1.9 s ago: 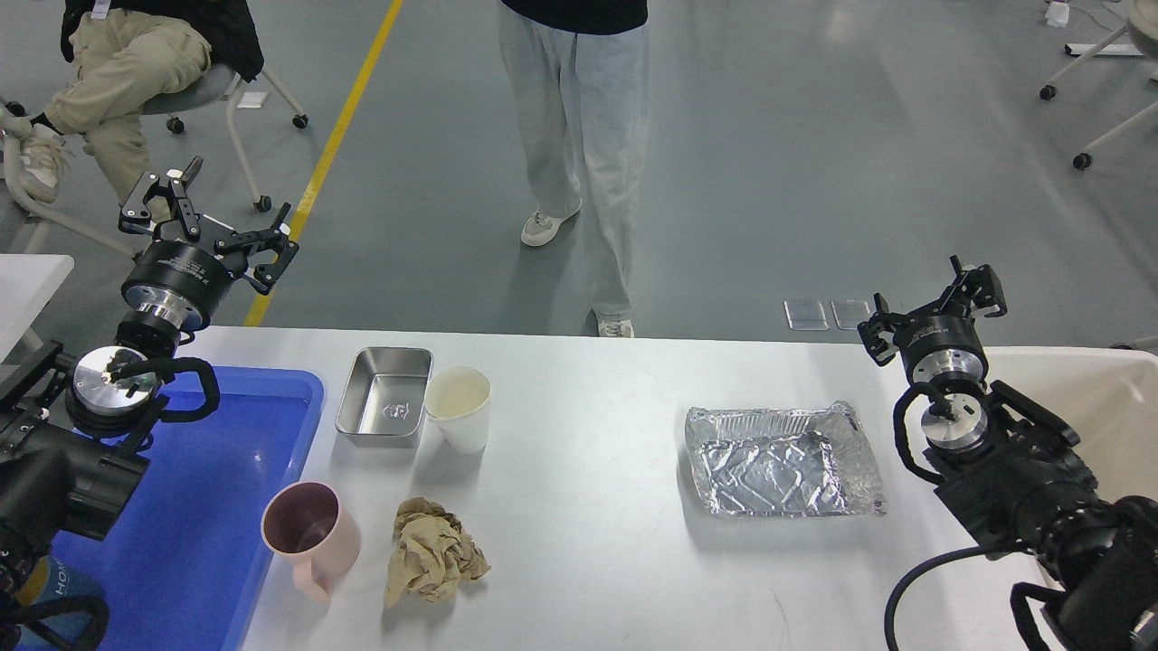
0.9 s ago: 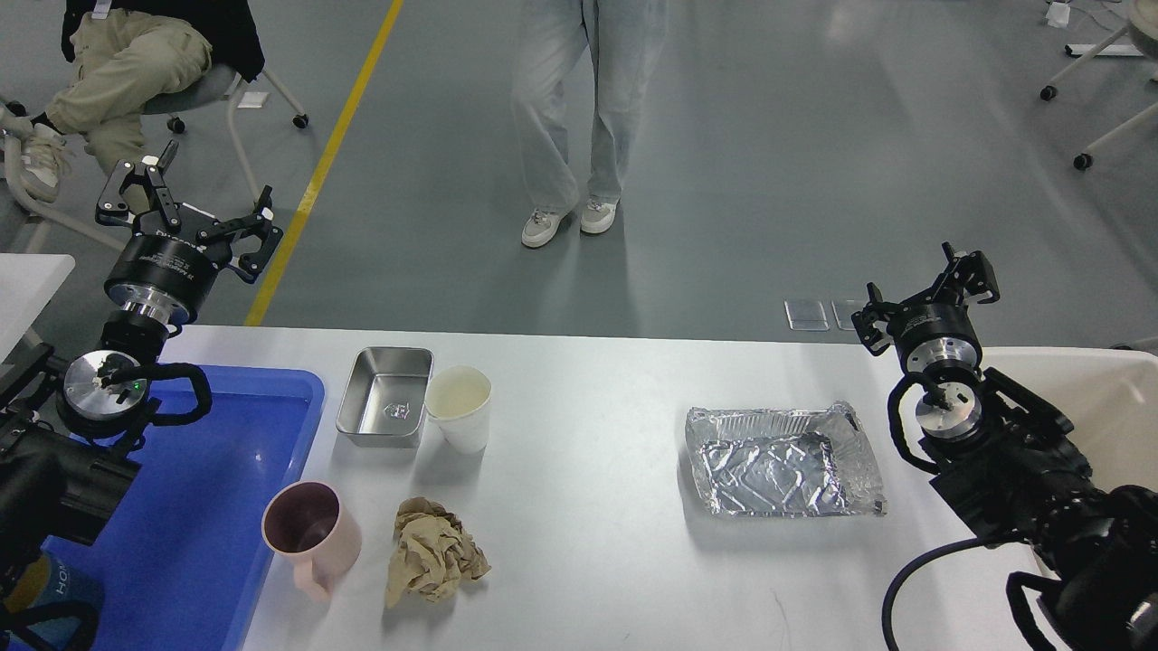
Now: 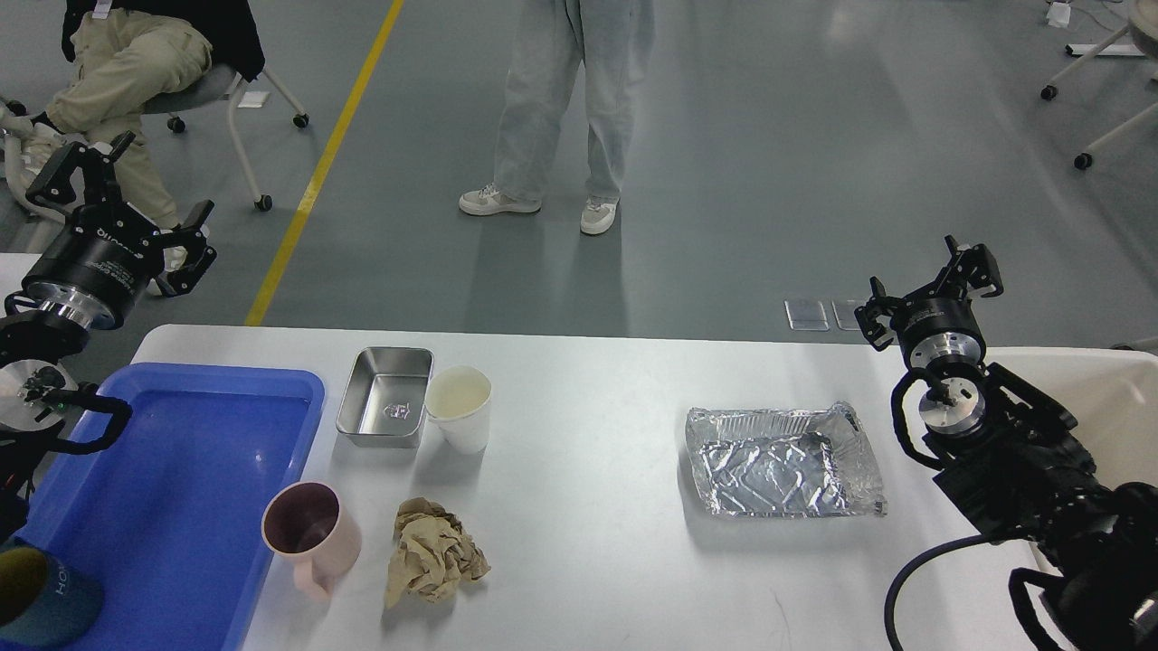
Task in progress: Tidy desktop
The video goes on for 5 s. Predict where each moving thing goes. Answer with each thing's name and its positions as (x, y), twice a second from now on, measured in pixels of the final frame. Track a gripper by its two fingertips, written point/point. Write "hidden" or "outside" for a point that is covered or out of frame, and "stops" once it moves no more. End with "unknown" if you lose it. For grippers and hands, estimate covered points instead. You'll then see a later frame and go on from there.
robot's left gripper: (142, 136)/(208, 198) (217, 253)/(201, 311) (185, 321)/(136, 364) (139, 370)/(76, 402) (132, 454)/(63, 475) (134, 468)/(68, 483) (210, 494)/(151, 507) (273, 492)/(221, 506) (309, 508)/(268, 517) (274, 534)/(274, 534) (275, 530)/(275, 530)
robot's right gripper: (944, 238)/(877, 276) (939, 245)/(873, 283) (940, 267)/(874, 303) (937, 270)/(872, 307) (937, 284)/(872, 320) (923, 290)/(859, 325) (919, 301)/(856, 336) (925, 305)/(862, 340) (929, 301)/(865, 337) stops

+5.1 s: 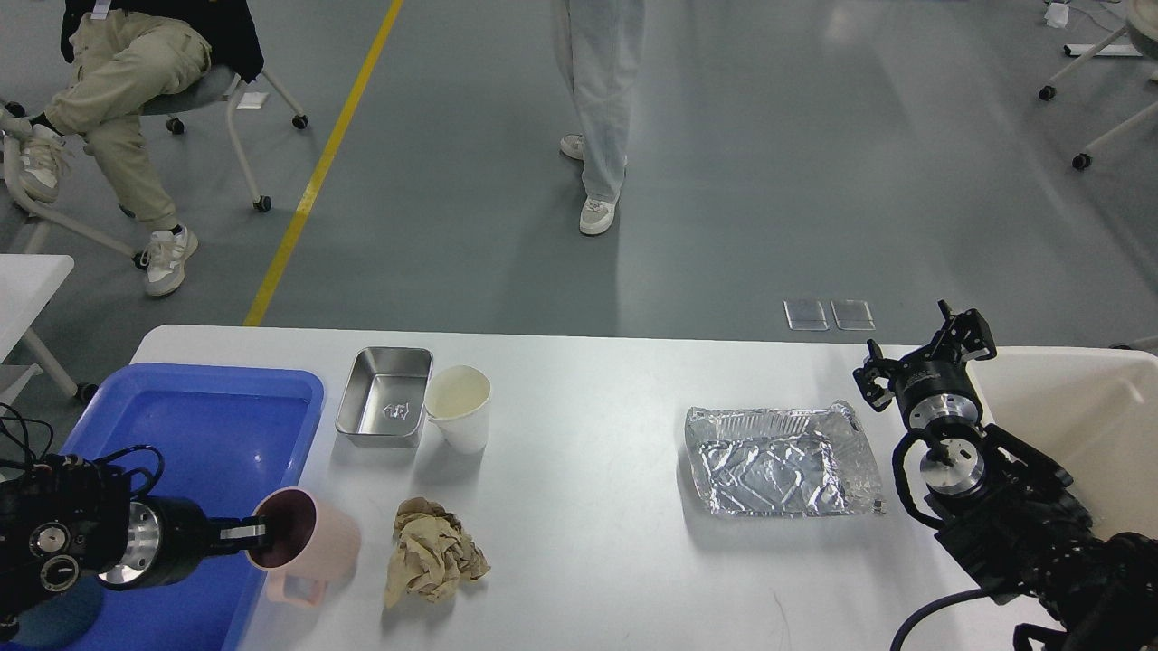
pink mug: (304, 541) (206, 473) (116, 438) (90, 483) (110, 549) (137, 570) (150, 572) stops
robot's left gripper: (272, 531)/(272, 531) (171, 462)/(171, 462) (66, 426)/(66, 426) (8, 477)/(8, 477) (71, 538)/(71, 538) (89, 574)/(88, 574) (108, 566)/(86, 574) (116, 560)/(90, 570) (141, 462)/(106, 476) (127, 318)/(73, 342) (111, 238)/(49, 281)

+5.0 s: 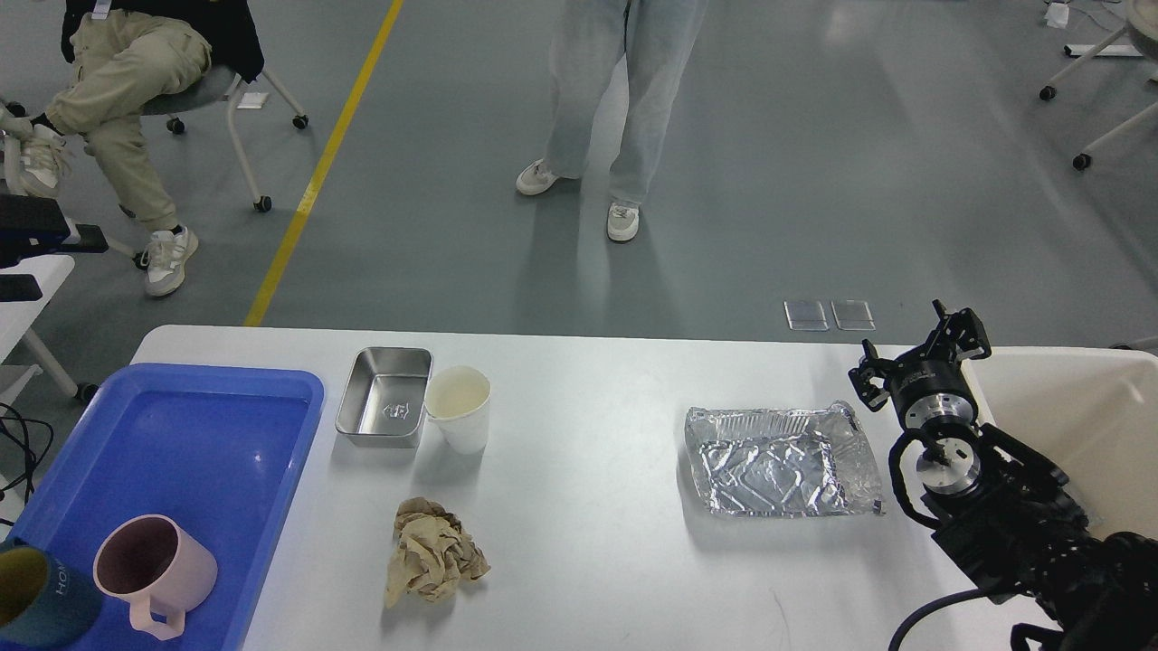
robot's left gripper: (109, 238)/(48, 281) (157, 255)/(99, 296) (268, 295)/(208, 322) (323, 331)/(262, 350) (336, 352)/(276, 366) (362, 367)/(305, 379) (367, 376)/(312, 389) (360, 387)/(323, 396) (350, 399)/(334, 402) (340, 407)/(338, 407) (338, 407)/(338, 407)

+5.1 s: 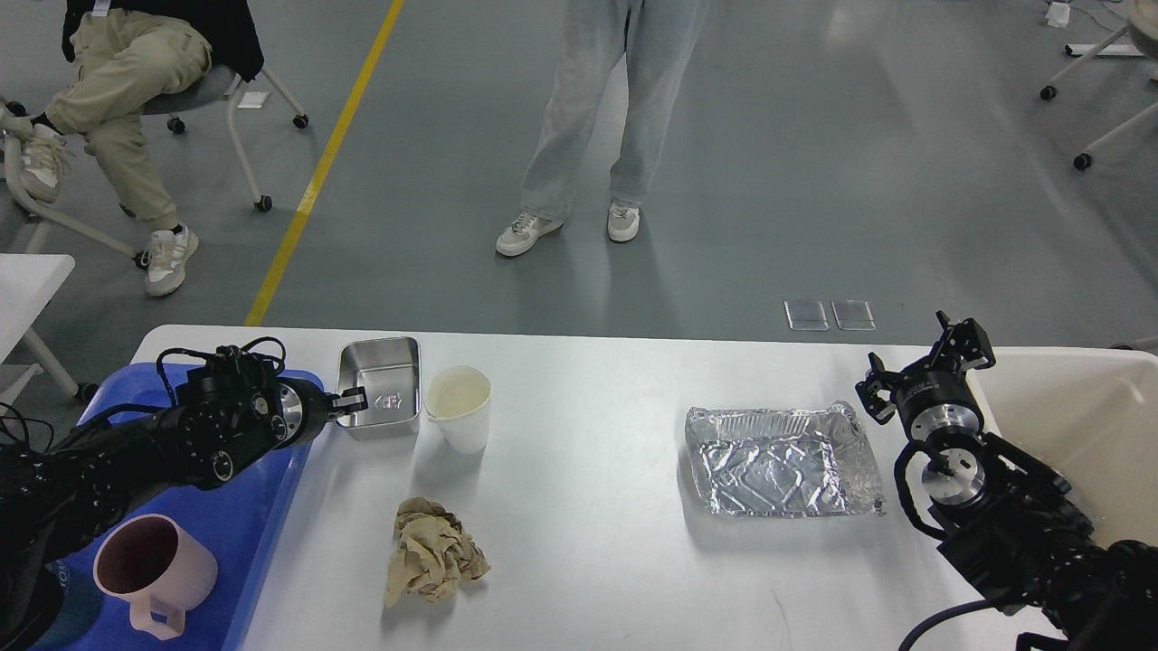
small steel container: (378, 385) (374, 343) (358, 299) (293, 292) (246, 341) (199, 391) (184, 419) (197, 422) (214, 431) stops
robot's left gripper: (341, 404)/(341, 404) (338, 364)/(338, 364) (327, 312)/(327, 312) (247, 302)/(247, 302) (186, 396)/(186, 396) (146, 435)/(146, 435) (146, 449)/(146, 449) (167, 453)/(164, 455) (172, 451)/(167, 454) (194, 430)/(168, 444) (174, 332)/(134, 362)

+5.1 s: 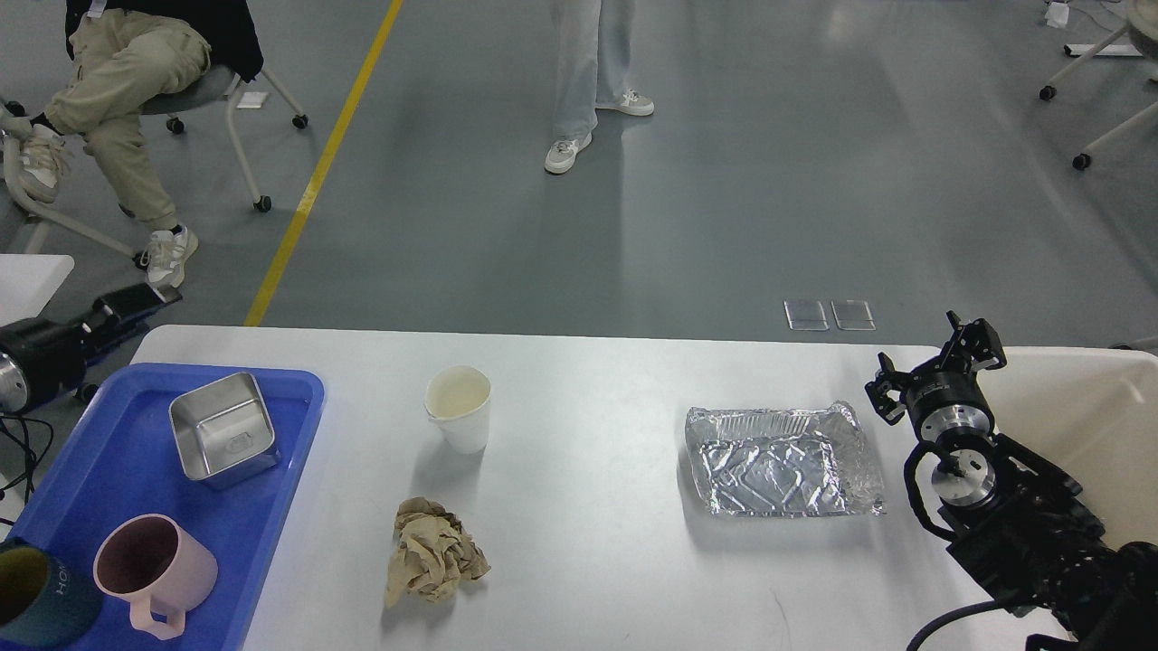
robot's left gripper: (174, 289)/(137, 322) (160, 86)/(148, 141) (162, 47)/(213, 122) (149, 135)/(231, 186) (207, 161)/(283, 208) (257, 185)/(333, 223) (254, 183)/(331, 221) (261, 184)/(337, 223) (269, 185)/(344, 224) stops
robot's right gripper: (946, 313)/(885, 351) (948, 314)/(886, 352) (959, 304)/(897, 342) (1001, 281)/(933, 319) (1010, 274)/(941, 313) (1012, 248)/(944, 293) (930, 225)/(887, 290) (967, 307)/(981, 358) (1045, 403)/(1102, 416) (1002, 376)/(1051, 386) (922, 438)/(973, 442)

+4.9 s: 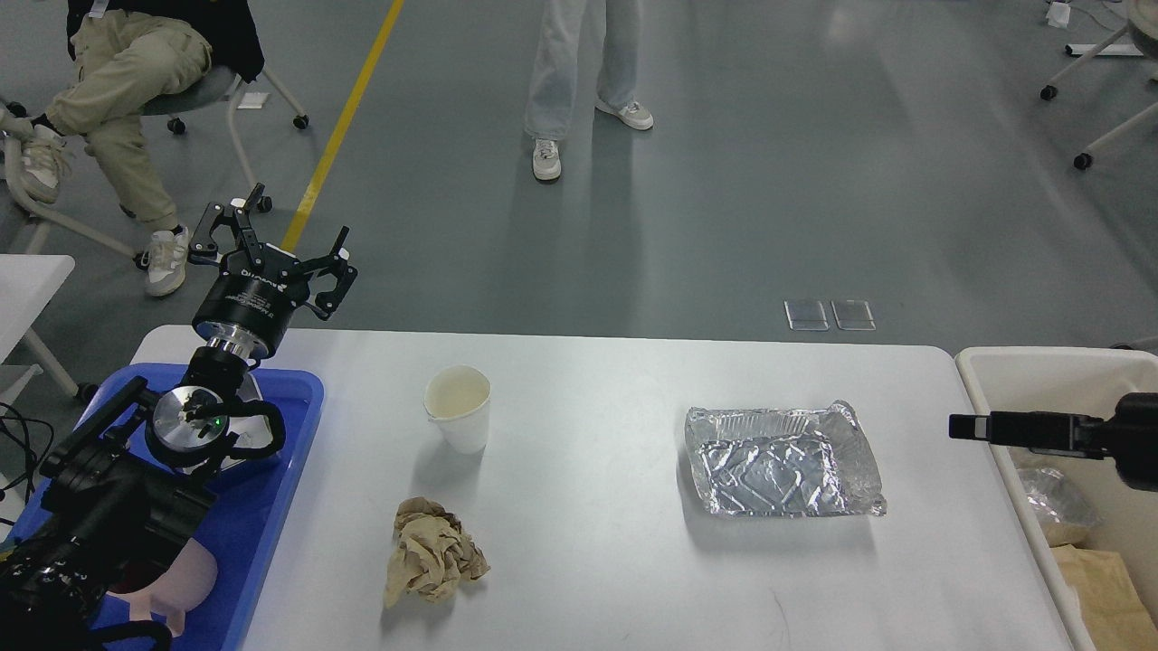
aluminium foil tray: (784, 461) (784, 461) (784, 461) (784, 461) (782, 460) (778, 453) (784, 431) (784, 434) (784, 437) (780, 438) (717, 424)
robot's left gripper: (272, 188)/(346, 227) (269, 190)/(344, 230) (261, 192)/(335, 231) (259, 191)/(334, 231) (253, 190)/(329, 229) (250, 188)/(325, 228) (253, 196)/(327, 236) (262, 203)/(335, 244) (264, 206)/(336, 248) (272, 223)/(341, 265) (268, 233)/(329, 280)
robot's right gripper: (937, 423)/(986, 429) (877, 451)/(931, 451) (834, 436)/(889, 428) (822, 458)/(867, 450) (836, 462)/(842, 462) (830, 464)/(830, 464) (840, 444)/(840, 444) (865, 437)/(865, 437) (834, 452)/(834, 452) (828, 458)/(828, 458) (775, 453)/(775, 453)

